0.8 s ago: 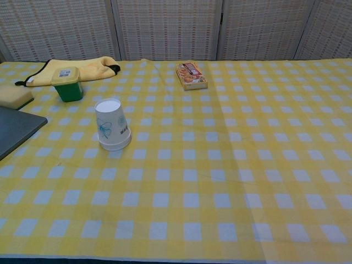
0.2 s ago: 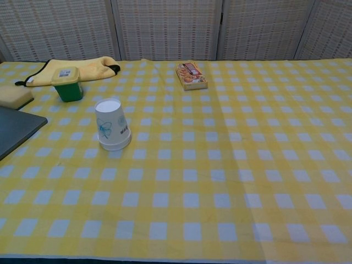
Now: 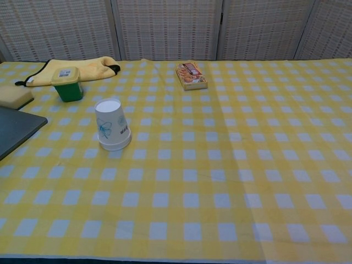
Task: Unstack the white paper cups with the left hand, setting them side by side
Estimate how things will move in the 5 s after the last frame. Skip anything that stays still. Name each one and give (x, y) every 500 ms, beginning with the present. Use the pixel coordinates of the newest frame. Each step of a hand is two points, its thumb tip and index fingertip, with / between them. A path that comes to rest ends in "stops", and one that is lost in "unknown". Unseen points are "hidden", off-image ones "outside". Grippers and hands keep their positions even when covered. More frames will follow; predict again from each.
white paper cup with blue flower: (112, 122) (112, 122) (112, 122) (112, 122) (112, 122) (112, 122) (112, 122) (111, 122) (109, 124) (111, 119) (114, 111)
white paper cup with green flower: (113, 128) (113, 128) (113, 128) (113, 128) (113, 128) (113, 128) (113, 128) (113, 128) (111, 129) (112, 124) (116, 117)
five-fingered robot hand: outside (0, 107)/(41, 78) (65, 118)/(105, 85) (93, 116)/(128, 91) (90, 113)/(120, 93) (87, 115)/(115, 96) (88, 117)/(114, 99) (91, 118)/(115, 101) (92, 118)/(113, 103) (94, 113)/(113, 98) (97, 105)/(116, 89)

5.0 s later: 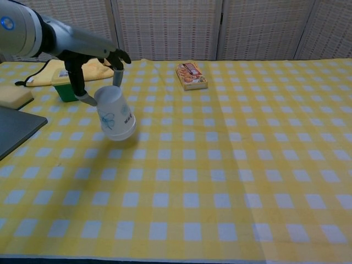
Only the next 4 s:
white paper cup with blue flower: (114, 111) (121, 101) (118, 96) (103, 81) (77, 93) (70, 113) (76, 126) (78, 128) (79, 128)
white paper cup with green flower: (116, 117) (126, 119) (128, 125) stops
five-fingered robot hand: (97, 105)/(116, 89) (103, 94)/(122, 78) (100, 89)/(119, 72) (81, 73)/(102, 54) (55, 87)/(75, 69) (49, 109)/(67, 92) (57, 121)/(74, 105) (57, 117)/(84, 88) (22, 93)/(49, 54)

